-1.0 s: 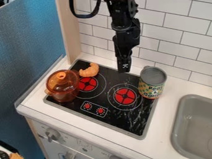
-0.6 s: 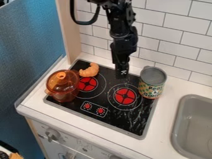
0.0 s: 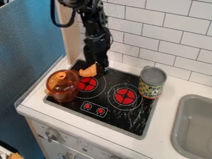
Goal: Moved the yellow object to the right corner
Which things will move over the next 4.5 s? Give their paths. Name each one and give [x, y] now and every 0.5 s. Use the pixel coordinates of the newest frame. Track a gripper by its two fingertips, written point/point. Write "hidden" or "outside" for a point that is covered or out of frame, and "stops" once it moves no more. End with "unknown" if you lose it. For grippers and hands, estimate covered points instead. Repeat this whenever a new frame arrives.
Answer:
yellow-orange toy croissant: [90, 70] [90, 70] [90, 70] [90, 70] [91, 70] [104, 79] [123, 94] [121, 102] [120, 111] [118, 118]
black robot gripper: [103, 74]/[90, 66] [93, 76]/[79, 67] [93, 74]/[79, 68] [95, 76]/[85, 68] [96, 76]/[90, 68] [108, 87]/[103, 78] [124, 106]/[123, 95] [122, 115]/[121, 103] [121, 123]/[120, 112] [119, 130]/[119, 119]

